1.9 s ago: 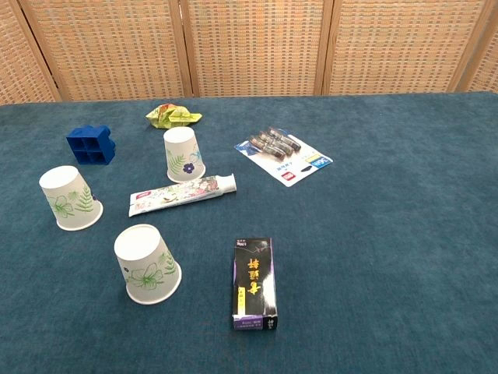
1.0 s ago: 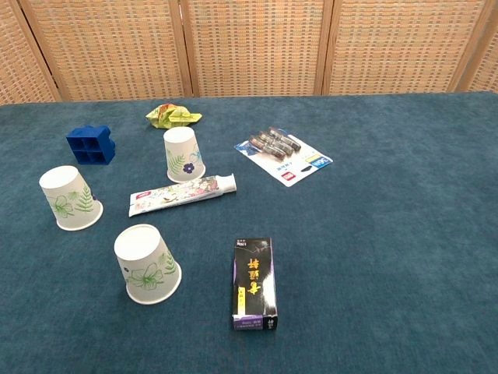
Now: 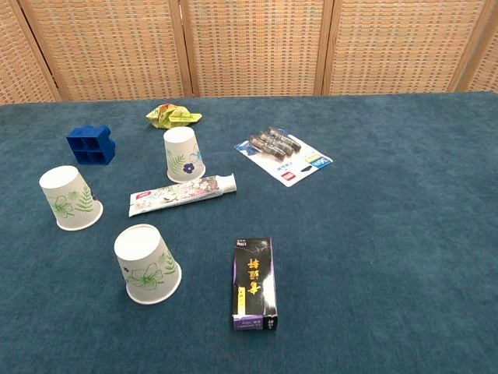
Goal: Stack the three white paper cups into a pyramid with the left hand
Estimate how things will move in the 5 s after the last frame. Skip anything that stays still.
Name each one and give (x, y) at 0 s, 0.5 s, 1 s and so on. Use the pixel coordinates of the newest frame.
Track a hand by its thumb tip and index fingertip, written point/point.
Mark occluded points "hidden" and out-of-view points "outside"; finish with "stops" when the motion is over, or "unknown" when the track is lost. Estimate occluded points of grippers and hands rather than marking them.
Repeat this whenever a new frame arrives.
white paper cup with green floral print: (71, 198) (71, 198) (71, 198) (71, 199) (73, 195) (80, 191) (95, 229) (92, 241) (89, 251) (89, 256) (89, 256)
left robot hand: outside (5, 186)/(43, 138) (28, 200)/(63, 154) (51, 206)/(75, 168) (58, 203)/(79, 166) (63, 200)/(88, 161) (76, 239)/(108, 199) (73, 251)/(106, 211) (70, 261)/(109, 217) (65, 264)/(116, 208) (47, 222)/(105, 153)

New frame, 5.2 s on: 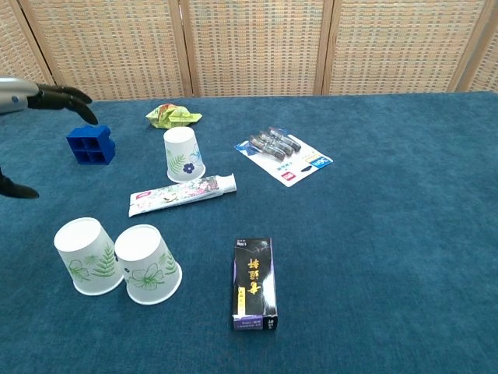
white paper cup with blue flowers: (184, 155) (184, 155) (184, 155) (184, 155) (183, 156) (183, 157) (181, 151) (170, 123) (103, 136) (81, 181) (84, 203)
left robot hand: (37, 196)/(96, 123) (74, 139)/(111, 77) (128, 133)/(149, 83) (160, 145)/(177, 103) (172, 156)/(185, 119) (177, 164)/(186, 131) (174, 157)/(185, 122) (158, 129)/(174, 91) (85, 145)/(114, 107) (58, 192)/(96, 152) (60, 214)/(100, 175)

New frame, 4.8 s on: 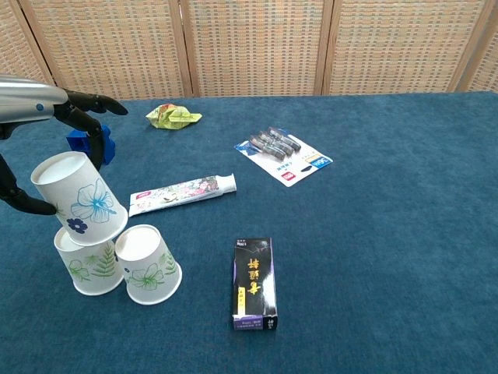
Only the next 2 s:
white paper cup with blue flowers: (79, 199) (91, 210) (100, 211) stops
left robot hand: (55, 210)/(96, 170) (68, 221)/(106, 182) (71, 221)/(126, 170) (54, 184)/(126, 106) (19, 161)/(68, 73)

